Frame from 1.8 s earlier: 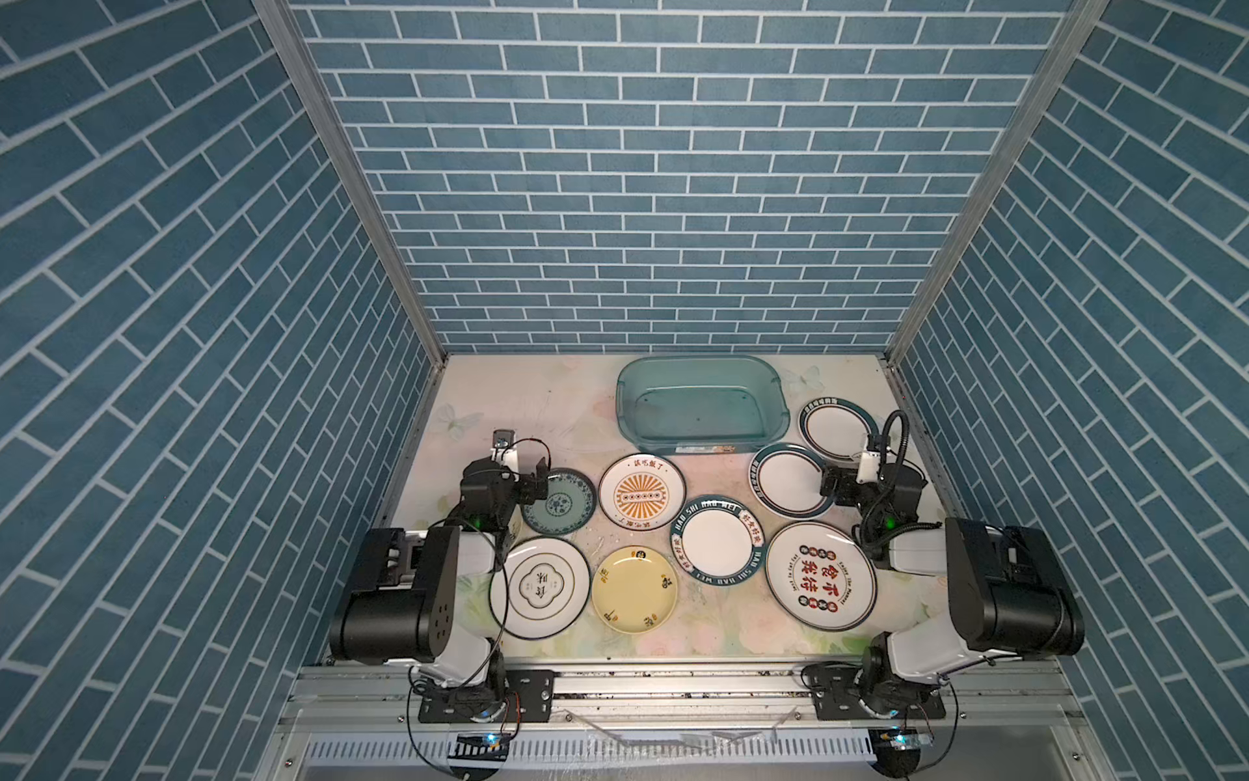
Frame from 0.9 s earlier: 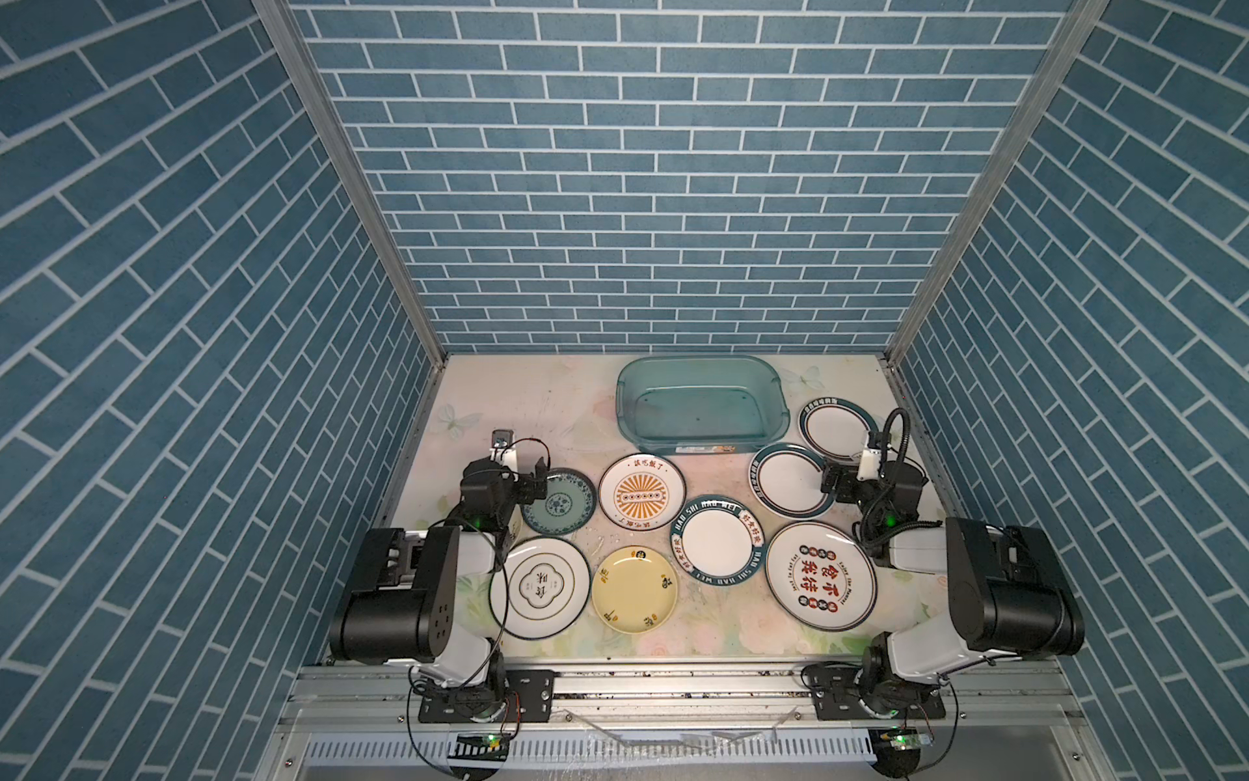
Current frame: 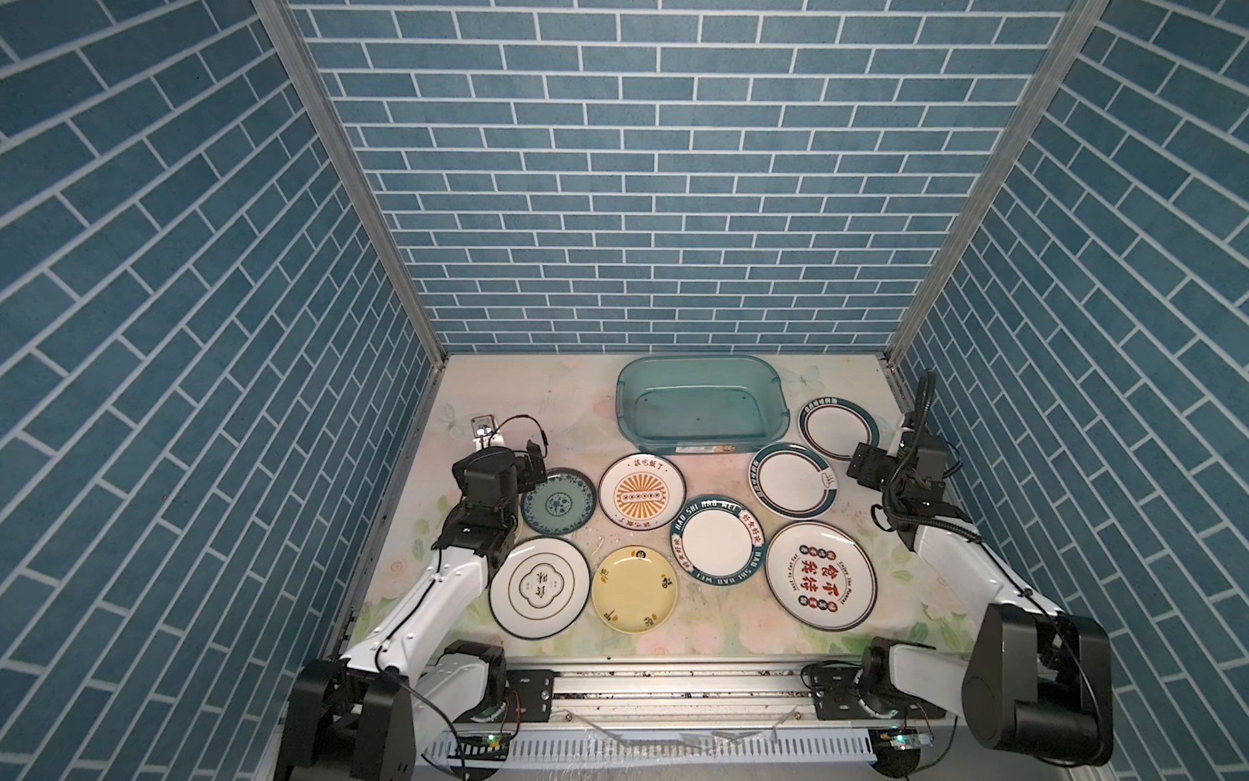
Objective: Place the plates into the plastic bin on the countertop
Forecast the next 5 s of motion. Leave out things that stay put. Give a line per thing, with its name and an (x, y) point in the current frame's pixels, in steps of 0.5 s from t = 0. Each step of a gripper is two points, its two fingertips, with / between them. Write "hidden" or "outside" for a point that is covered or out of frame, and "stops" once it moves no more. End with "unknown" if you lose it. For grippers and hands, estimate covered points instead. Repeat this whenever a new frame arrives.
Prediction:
white plate with red characters: (820, 574) (820, 574) (820, 574) (820, 574) (820, 574) (808, 572) (797, 571) (793, 564) (792, 548) (789, 545) (806, 560)
robot's left gripper: (478, 456)/(530, 444) (508, 478)/(559, 469) (559, 479)/(609, 482) (569, 472)/(618, 477) (572, 473)/(621, 478) (574, 473)/(622, 478) (574, 472)/(622, 476) (577, 465)/(625, 468) (587, 465)/(635, 469) (599, 464)/(648, 471) (609, 469)/(659, 481)
robot's right gripper: (860, 446)/(902, 459) (840, 488)/(876, 507) (846, 525)/(880, 551) (853, 540)/(888, 566) (842, 547)/(873, 570) (835, 543)/(855, 559) (832, 551)/(849, 567) stops

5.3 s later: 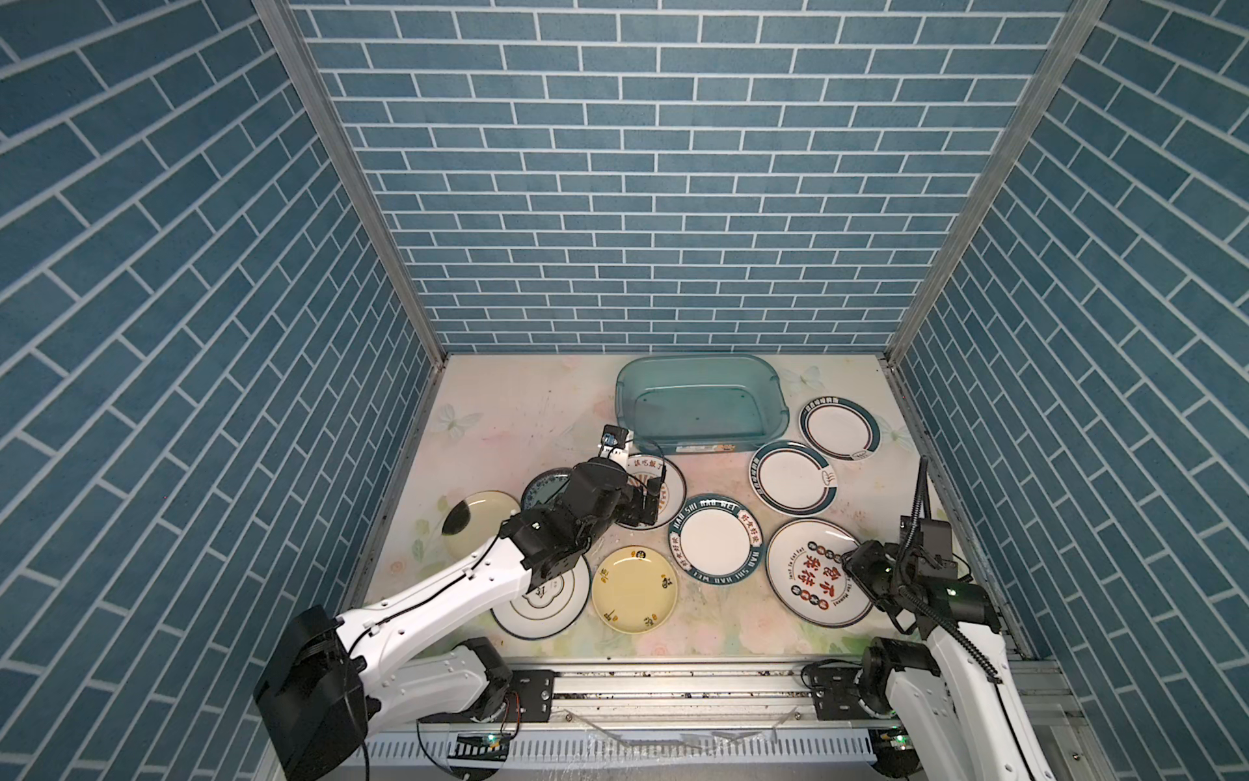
white plate with red characters: (820, 572) (820, 572) (820, 572) (813, 564) (803, 550) (798, 544) (795, 540) (789, 535) (783, 535) (783, 512) (779, 460)
robot's left gripper: (610, 468)/(660, 481) (610, 467)/(660, 482) (611, 464)/(660, 481) (612, 465)/(662, 482) (613, 468)/(662, 485) (617, 470)/(665, 486) (620, 469)/(668, 485) (620, 470)/(669, 486) (626, 473)/(674, 488) (635, 474)/(682, 488) (629, 458)/(675, 466)
robot's right gripper: (843, 554)/(858, 573) (853, 574)/(880, 606) (841, 582)/(867, 616) (836, 575)/(854, 603) (831, 561)/(841, 581) (827, 544)/(840, 569) (822, 553)/(828, 565) (827, 551)/(827, 552) (821, 554)/(821, 556) (824, 531)/(824, 532) (825, 467)/(826, 468)

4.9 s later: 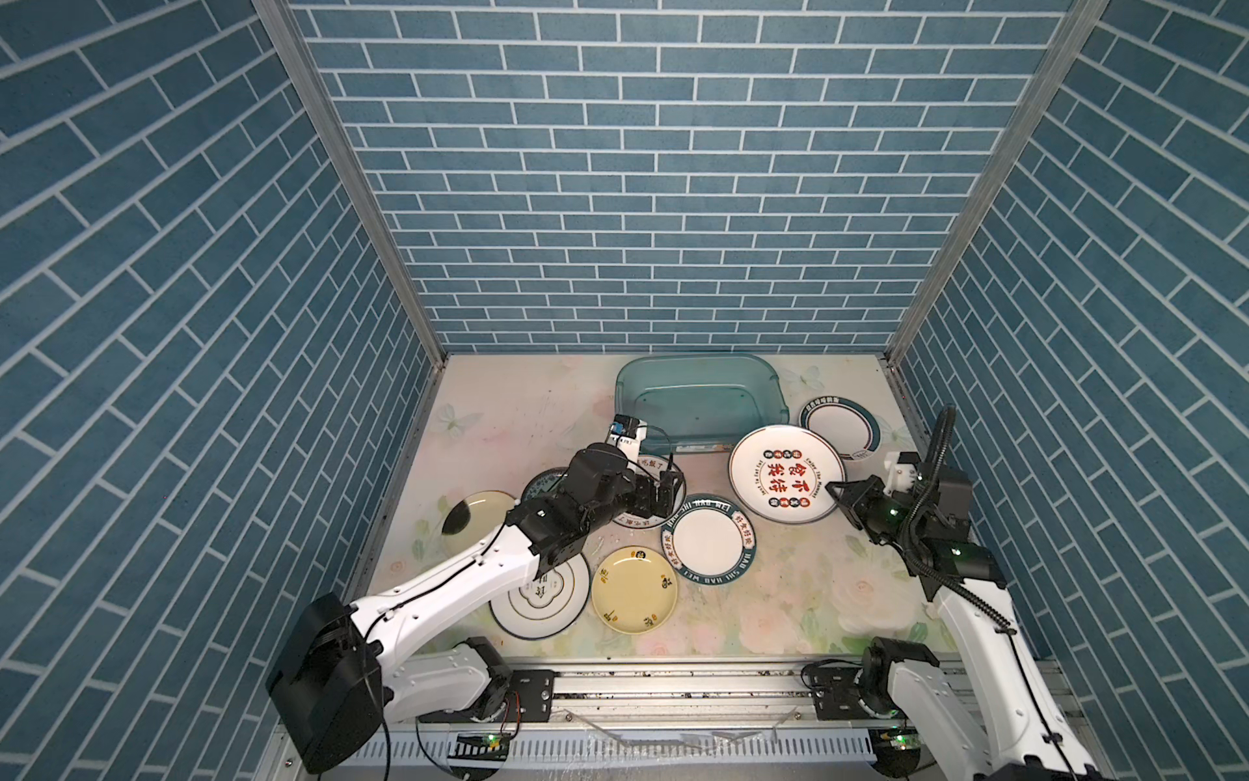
white plate with red characters: (786, 473) (750, 412) (711, 384) (687, 390) (674, 400) stops
robot's left gripper: (634, 464)/(681, 476) (615, 445)/(651, 444) (608, 442)/(641, 440) (585, 448)/(624, 449) (575, 451)/(617, 452) (570, 454)/(614, 455) (569, 454)/(612, 454) (571, 457)/(614, 455) (585, 462)/(625, 459) (602, 463)/(641, 461) (620, 467)/(657, 462)
robot's right gripper: (827, 484)/(828, 485) (790, 413)/(791, 414) (746, 379)/(747, 380) (721, 385)/(722, 386) (709, 394)/(710, 395) (704, 385)/(711, 388) (708, 375)/(730, 385) (765, 398)/(788, 412) (809, 468)/(828, 489) (819, 490)/(828, 508) (817, 494)/(821, 504)

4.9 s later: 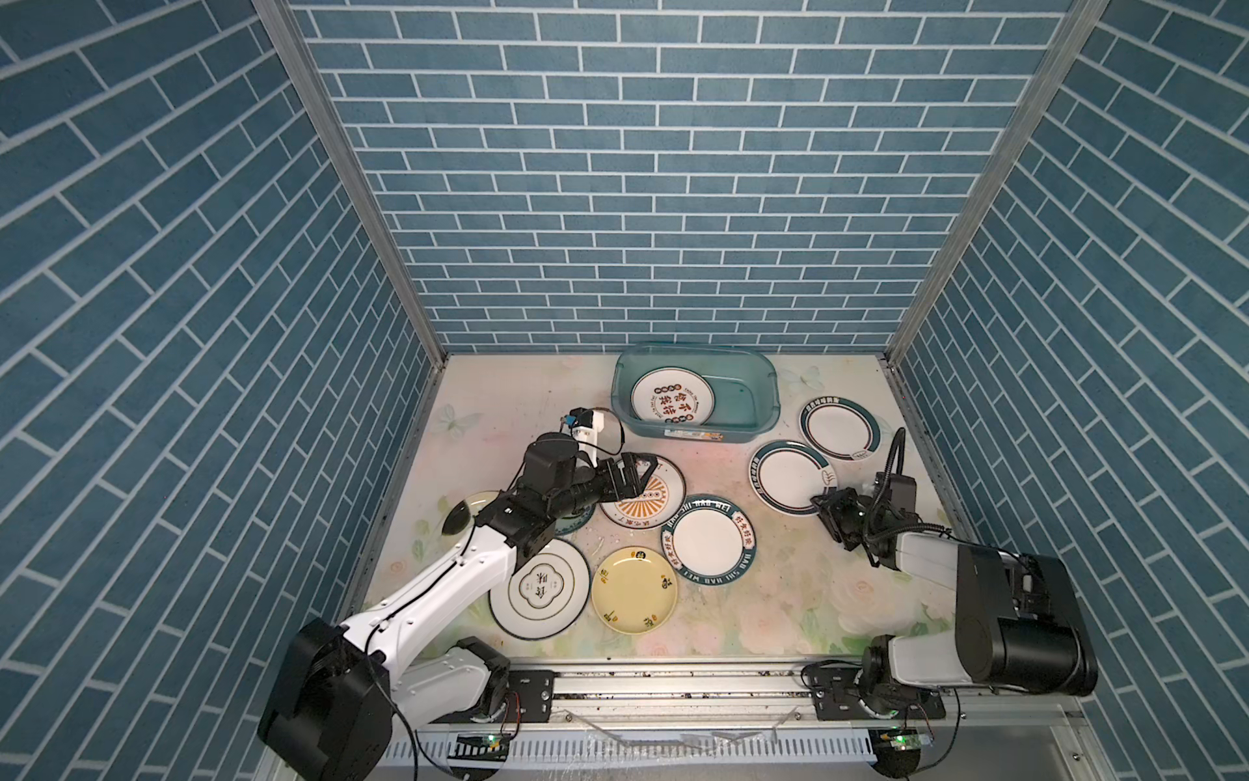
white plate with green and red rings: (792, 476) (788, 471) (798, 468) (795, 462) (753, 454) (748, 446) (746, 441) (749, 441) (734, 426) (691, 380) (682, 380)
robot's left gripper: (619, 466)/(656, 461) (620, 470)/(657, 464) (631, 471)/(669, 466) (661, 460)/(699, 458) (697, 457)/(721, 457) (695, 459)/(718, 460) (701, 450)/(716, 451) (707, 449)/(711, 449) (702, 431)/(704, 431) (661, 379)/(663, 379) (657, 381)/(659, 381)
robot's right gripper: (817, 495)/(821, 507) (820, 492)/(820, 493) (831, 490)/(831, 492) (828, 485)/(829, 487) (788, 472)/(789, 473) (782, 462)/(782, 463) (780, 462)/(781, 463) (778, 464)/(779, 467) (776, 458)/(782, 473) (780, 467)/(789, 481) (782, 474)/(791, 487)

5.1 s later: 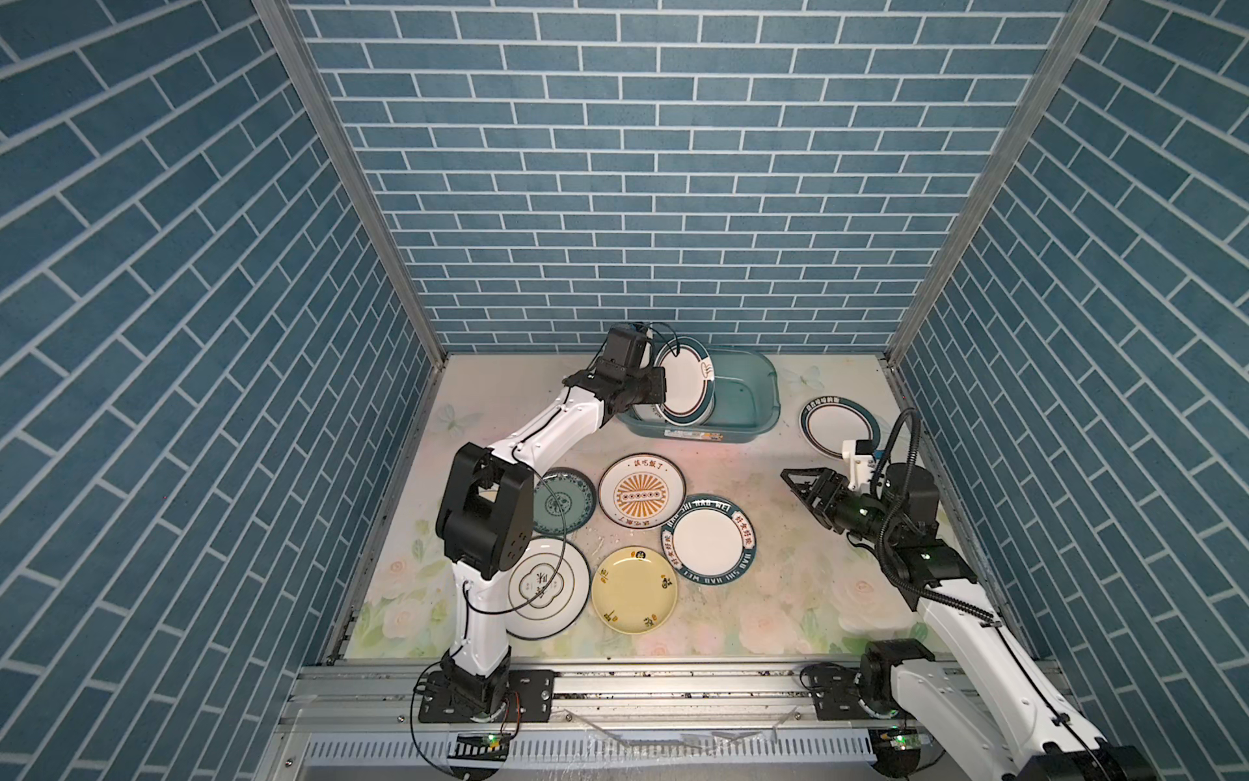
robot's left gripper: (657, 382)/(660, 382) (651, 384)/(653, 383) (637, 388)/(639, 388) (638, 387)/(644, 386) (632, 390)/(653, 387) (624, 383)/(659, 378) (626, 403)/(668, 400) (619, 414)/(663, 412) (615, 428)/(659, 425) stops
robot's right gripper: (782, 475)/(792, 487) (783, 477)/(793, 489) (782, 479)/(792, 492) (782, 480)/(792, 493) (783, 481)/(794, 495) (805, 484)/(815, 501) (843, 492)/(853, 514) (853, 485)/(859, 505) (865, 454)/(867, 470) (869, 445)/(871, 458) (871, 450)/(871, 452)

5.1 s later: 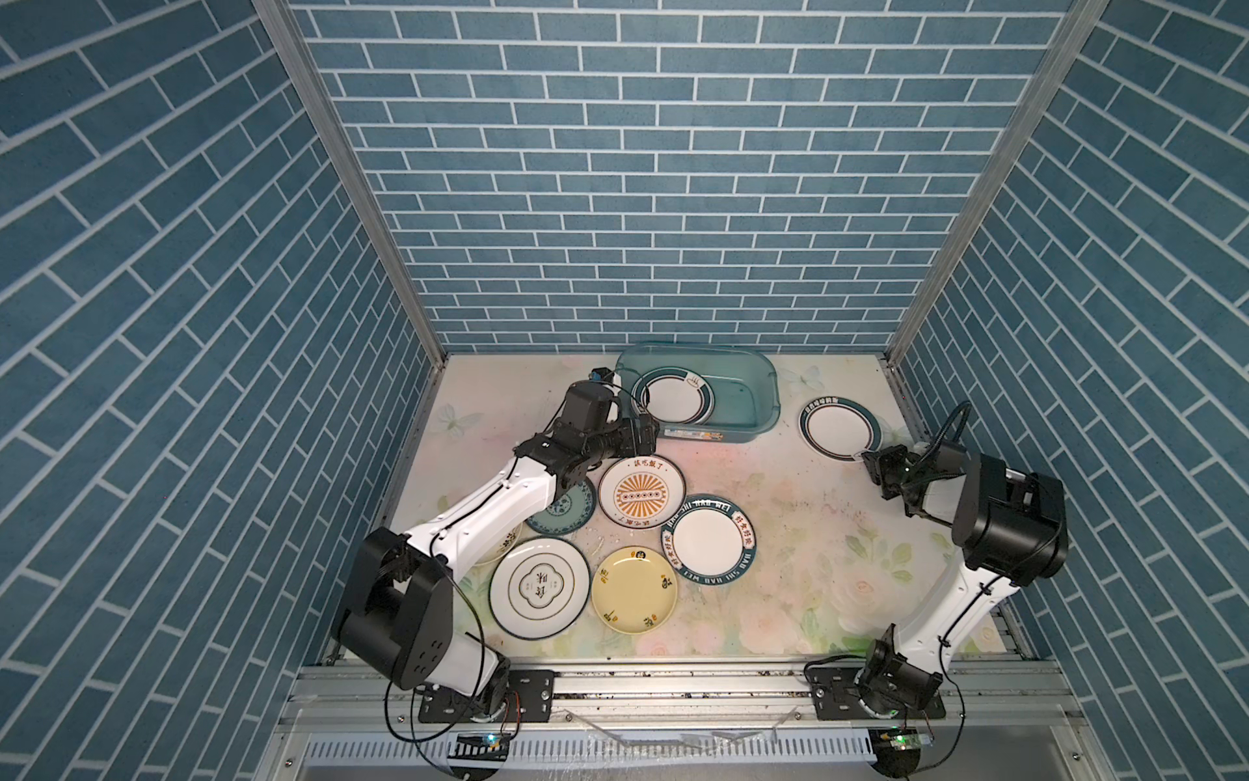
white plate with green and red rings: (839, 428) (837, 436) (815, 448) (786, 463) (749, 453) (743, 446) (739, 442) (736, 443) (738, 442) (736, 443) (724, 447)
robot's left gripper: (614, 428)/(658, 426) (611, 432)/(655, 431) (625, 434)/(668, 432) (656, 441)/(697, 442) (673, 441)/(709, 441) (687, 439)/(711, 439) (693, 439)/(708, 439) (695, 439)/(704, 439) (697, 435)/(701, 435) (702, 430)/(705, 430) (687, 423)/(689, 422)
robot's right gripper: (871, 450)/(872, 452) (872, 459)/(873, 460) (855, 481)/(856, 482) (825, 480)/(826, 481) (790, 466)/(790, 467) (781, 460)/(781, 461) (775, 456)/(776, 457) (773, 457)/(774, 458) (773, 457)/(774, 458) (768, 453)/(776, 465) (772, 448)/(784, 462)

